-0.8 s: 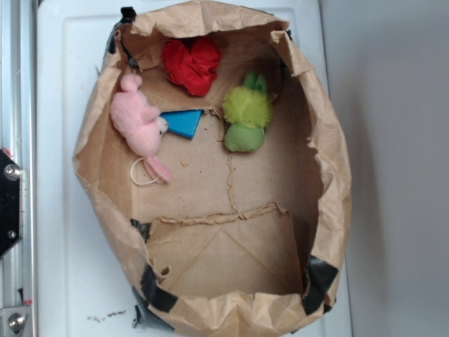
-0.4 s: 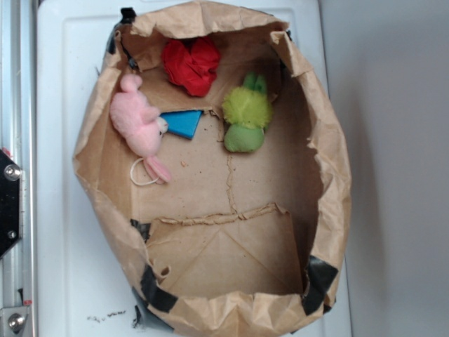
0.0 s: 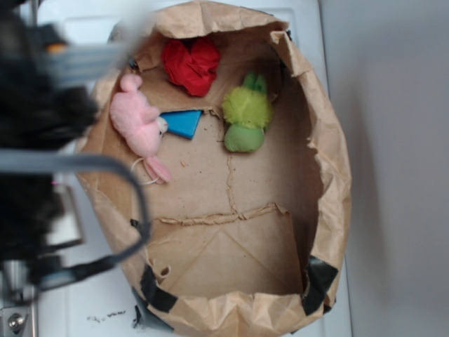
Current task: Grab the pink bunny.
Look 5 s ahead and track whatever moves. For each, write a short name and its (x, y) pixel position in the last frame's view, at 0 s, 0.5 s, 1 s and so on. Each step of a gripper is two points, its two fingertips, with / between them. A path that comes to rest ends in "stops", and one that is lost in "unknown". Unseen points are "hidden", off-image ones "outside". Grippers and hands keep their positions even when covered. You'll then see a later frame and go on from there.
black robot gripper: (70, 214)/(70, 74) (172, 169)/(167, 56) (191, 165)/(182, 63) (186, 171)/(170, 75) (180, 177)/(157, 88) (181, 183)/(166, 92) (185, 189)/(190, 92) (176, 185)/(192, 90) (155, 180)/(175, 89) (141, 184)/(170, 98) (138, 189)/(173, 109)

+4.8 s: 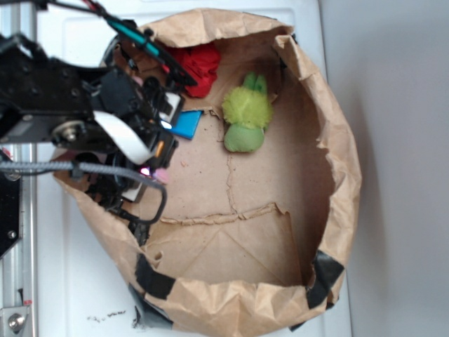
pink plush bunny: (138, 128) (136, 129) (135, 131) (130, 129) (130, 129) (130, 129) (131, 129) (136, 128) (143, 127) (149, 125) (163, 122)
black robot gripper: (137, 188)/(173, 107) (139, 190)/(175, 113) (140, 191)/(177, 119) (126, 183)/(172, 97) (132, 161)/(180, 85) (135, 156)/(181, 86) (137, 157)/(178, 93) (145, 154)/(174, 108) (156, 150)/(173, 121) (164, 148)/(181, 120) (182, 143)/(197, 115)

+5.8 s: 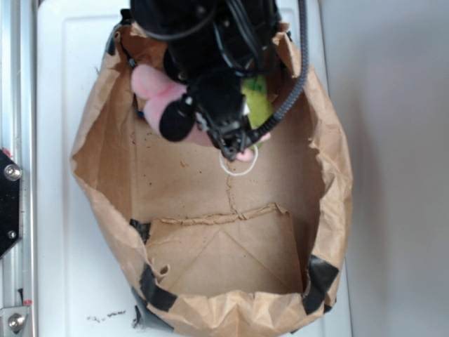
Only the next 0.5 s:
pink plush bunny: (187, 112) (190, 128)
black robot gripper: (222, 132)/(229, 103) (227, 146)/(230, 115)

